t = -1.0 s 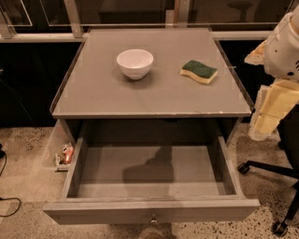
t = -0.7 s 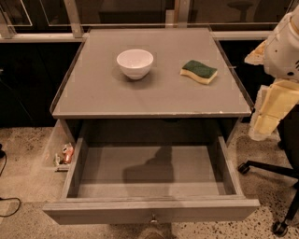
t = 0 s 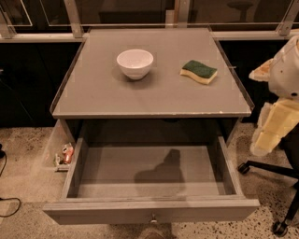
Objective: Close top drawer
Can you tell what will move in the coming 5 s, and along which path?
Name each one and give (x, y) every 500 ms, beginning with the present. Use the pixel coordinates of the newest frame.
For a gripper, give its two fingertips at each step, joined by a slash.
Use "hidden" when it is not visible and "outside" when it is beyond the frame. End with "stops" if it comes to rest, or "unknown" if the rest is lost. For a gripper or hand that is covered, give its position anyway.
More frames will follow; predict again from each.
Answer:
white robot gripper with yellow fingers: (250, 76)/(256, 152) (242, 123)/(245, 168) (237, 149)/(239, 176) (234, 165)/(235, 181) (231, 181)/(231, 186) (222, 194)/(222, 200) (214, 208)/(214, 213) (207, 210)/(207, 215) (201, 212)/(201, 217) stops

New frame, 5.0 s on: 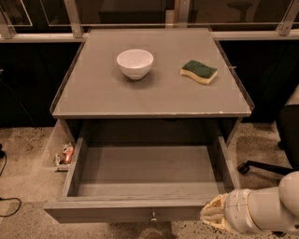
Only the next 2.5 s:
gray top drawer: (151, 170) (151, 163) (151, 152) (151, 145) (151, 139) (151, 133)
white robot gripper with yellow fingers: (201, 212)/(201, 218) (199, 198)/(206, 237) (196, 185)/(201, 216) (194, 180)/(195, 189) (196, 176)/(196, 180) (198, 162)/(197, 167)

